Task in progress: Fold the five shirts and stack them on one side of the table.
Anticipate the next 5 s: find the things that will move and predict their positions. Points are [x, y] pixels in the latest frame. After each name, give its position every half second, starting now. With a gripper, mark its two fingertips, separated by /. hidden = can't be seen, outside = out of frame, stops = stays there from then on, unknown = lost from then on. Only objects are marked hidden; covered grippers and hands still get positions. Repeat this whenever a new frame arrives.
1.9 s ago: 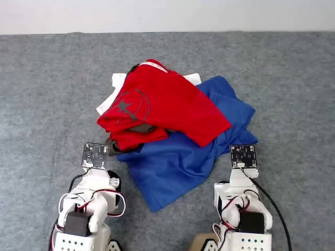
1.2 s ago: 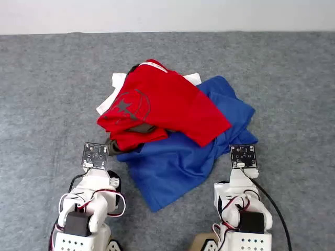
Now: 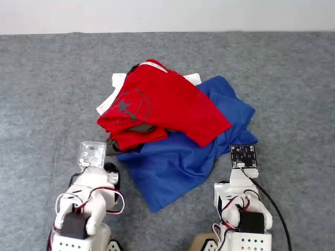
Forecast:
red shirt: [160, 106] [160, 106] [160, 106] [160, 106] [160, 106] [160, 104] [149, 99] [87, 89] [26, 114] [28, 123] [31, 131]
dark olive shirt: [140, 118] [140, 118] [140, 118] [140, 118] [140, 118] [140, 118] [140, 116] [131, 114] [93, 123] [74, 140] [55, 157]
left gripper: [101, 165]/[107, 165] [107, 141]/[118, 144] [113, 117]/[128, 122] [120, 102]/[139, 110] [127, 120]/[148, 130] [133, 117]/[140, 120] [120, 101]/[125, 103] [70, 71]/[76, 72] outside outside outside

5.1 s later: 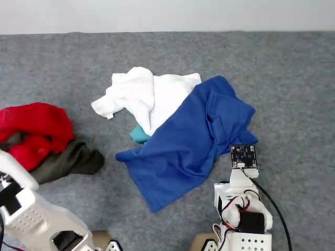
blue shirt: [189, 142] [189, 142] [189, 142] [189, 142] [189, 142] [189, 142] [185, 135] [173, 116] [107, 112] [34, 137] [17, 154]
white shirt: [151, 99] [151, 99] [151, 99] [151, 99] [151, 99] [151, 99] [151, 99] [151, 98] [135, 100] [108, 114] [104, 119]
teal shirt: [153, 130] [153, 130] [153, 130] [153, 130] [153, 130] hidden hidden hidden hidden [35, 111] [29, 121]
left gripper: outside outside [75, 149]/[81, 151] [48, 133]/[54, 133] [104, 131]/[117, 138] [134, 140]/[151, 153] [139, 134]/[154, 146] [125, 102]/[132, 107] [67, 74]/[73, 75] outside outside

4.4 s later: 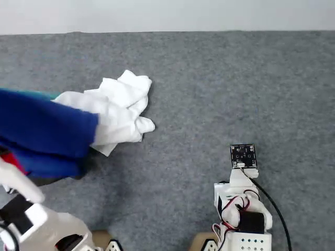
blue shirt: [38, 133] [18, 153] [14, 158] [11, 159] [15, 154] [31, 150] [46, 148] [35, 159] [27, 170] [26, 173] [25, 187]
white shirt: [108, 112] [104, 119] stops
teal shirt: [37, 109] [29, 120] [30, 124] [31, 127] [31, 127] [31, 127] hidden [31, 127] stops
left gripper: outside outside outside outside outside outside [33, 93]/[39, 94] outside outside outside [0, 153]/[14, 151]
right gripper: [233, 182]/[227, 183] [233, 182]/[227, 183] [233, 182]/[227, 183] [233, 182]/[227, 183] [233, 182]/[227, 183] [233, 182]/[227, 183] [233, 181]/[227, 181] [235, 172]/[228, 171] [240, 158]/[234, 157] [241, 156]/[236, 154] [240, 163]/[234, 161]

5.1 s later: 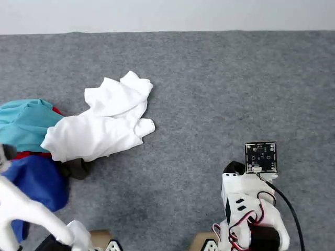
white shirt: [104, 121] [104, 121] [104, 121] [104, 121] [107, 122] [114, 119] [153, 96] [193, 101] [184, 114] [176, 128] [167, 141]
left gripper: [0, 153]/[14, 151] [25, 116]/[55, 117] [69, 112]/[97, 117] [88, 129]/[113, 136] [102, 140]/[117, 146] [119, 135]/[125, 137] [152, 82]/[158, 85] [184, 89]/[189, 93] [157, 99]/[162, 102] [129, 108]/[135, 111] [102, 118]/[107, 120]
right gripper: [240, 164]/[234, 162] [243, 157]/[237, 155] [245, 156]/[240, 154] [243, 167]/[237, 165] [243, 167]/[237, 165] [243, 167]/[237, 165] [244, 162]/[238, 160] [244, 160]/[238, 158] [239, 149]/[232, 149] [234, 138]/[225, 140] [229, 127]/[219, 131]

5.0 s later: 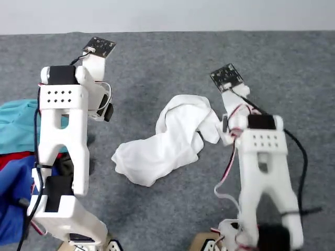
white shirt: [167, 141] [167, 141] [167, 141] [167, 141] [166, 139] [177, 119] [183, 118] [182, 118] [176, 115] [173, 114] [177, 117]
left gripper: [102, 118]/[107, 120] [102, 118]/[107, 120] [102, 118]/[107, 120] [102, 118]/[107, 120] [102, 118]/[107, 120] [129, 130]/[135, 133] [167, 150]/[172, 154] [170, 158]/[175, 161] [140, 136]/[145, 139] [131, 121]/[137, 124] [153, 142]/[159, 146]
right gripper: [229, 127]/[219, 131] [222, 129]/[214, 133] [215, 132]/[208, 134] [208, 134]/[203, 136] [202, 104]/[197, 106] [228, 60]/[223, 63] [238, 56]/[233, 59] [235, 58]/[230, 61] [235, 58]/[230, 61] [235, 58]/[229, 61] [233, 60]/[228, 63]

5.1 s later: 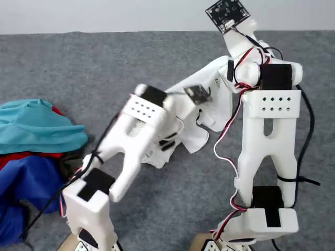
white shirt: [178, 117] [178, 118] [178, 118] [178, 118] [178, 118] [178, 118] [178, 118] [178, 117] [179, 116] [184, 107] [191, 95]
left gripper: [157, 146]/[164, 151] [157, 159]/[169, 169] [160, 159]/[174, 172] [162, 159]/[169, 165] [163, 157]/[169, 162] [164, 155]/[170, 160] [165, 152]/[170, 156] [163, 144]/[168, 148] [161, 136]/[166, 140] [139, 101]/[144, 104] [111, 60]/[117, 62]
right gripper: [233, 61]/[228, 64] [233, 61]/[228, 64] [233, 61]/[228, 64] [233, 61]/[228, 64] [233, 61]/[228, 65] [233, 62]/[227, 66] [233, 63]/[228, 66] [234, 64]/[229, 67] [236, 64]/[231, 67] [258, 53]/[252, 56] [284, 39]/[278, 43]

